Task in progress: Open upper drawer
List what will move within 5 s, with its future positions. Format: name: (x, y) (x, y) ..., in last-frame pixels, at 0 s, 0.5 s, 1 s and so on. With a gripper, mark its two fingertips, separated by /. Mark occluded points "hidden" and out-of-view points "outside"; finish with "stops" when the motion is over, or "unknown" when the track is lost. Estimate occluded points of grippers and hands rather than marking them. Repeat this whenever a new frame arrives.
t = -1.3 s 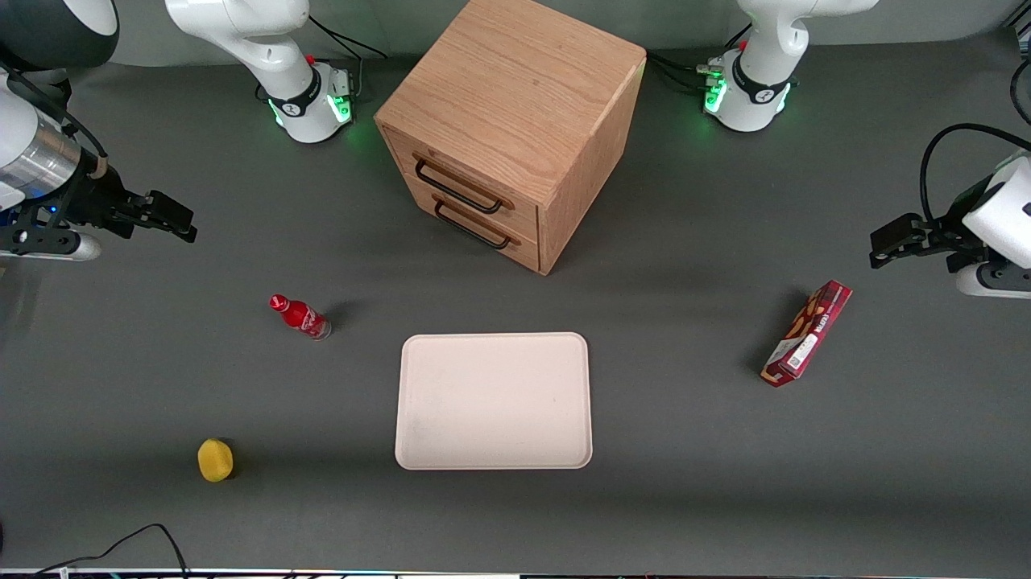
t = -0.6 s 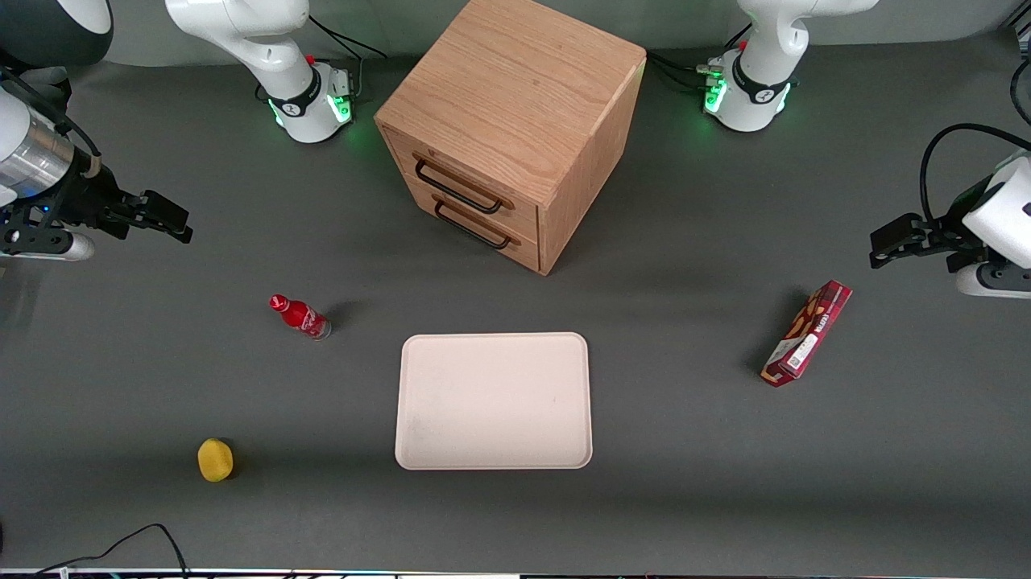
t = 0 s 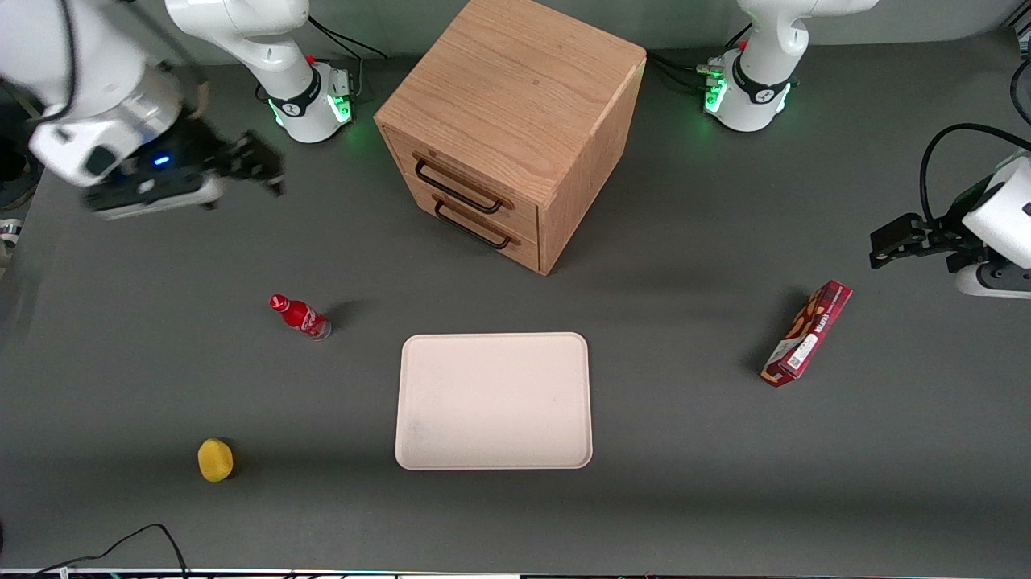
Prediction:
wooden upper drawer with black handle: (503, 135) (503, 135) (503, 135) (503, 135) (503, 135) (503, 135) (503, 135) (495, 146) (481, 167) (466, 189) (451, 210)
gripper: (217, 204)/(279, 191) (356, 175)/(404, 137) (388, 218)/(422, 176) (412, 223)/(444, 183) (421, 226)/(451, 189) (426, 225)/(456, 187) (428, 228)/(458, 190) (425, 240)/(454, 202) (415, 269)/(446, 232) (399, 293)/(430, 256) (380, 313)/(409, 275)

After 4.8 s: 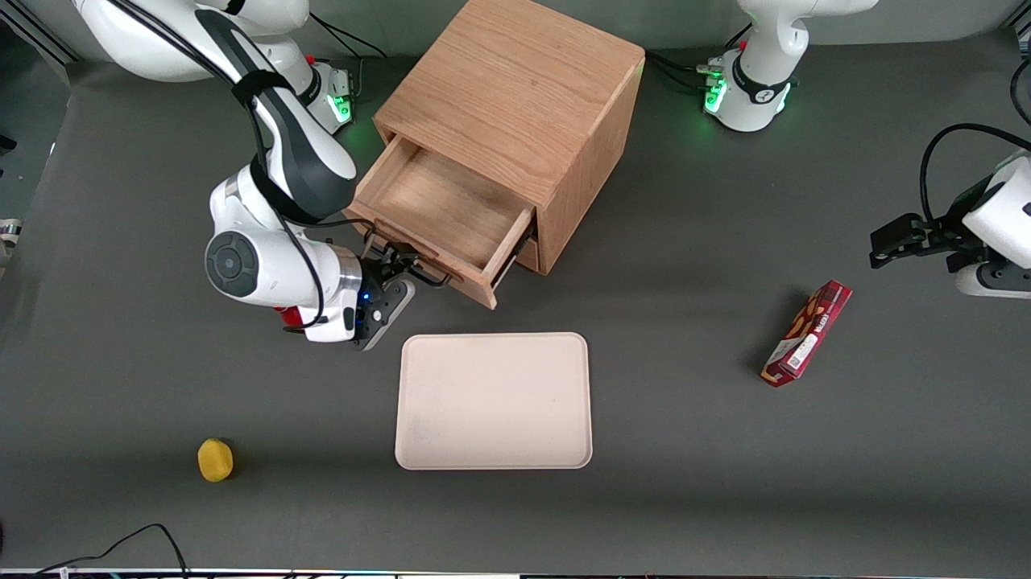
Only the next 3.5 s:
wooden upper drawer with black handle: (456, 203) (445, 220) (433, 237) (428, 243) stops
gripper: (388, 306)/(418, 268) (372, 324)/(401, 285) (361, 343)/(390, 304) (355, 350)/(384, 312) (353, 350)/(382, 311) (317, 330)/(349, 286) (230, 243)/(284, 210) (134, 227)/(193, 212)

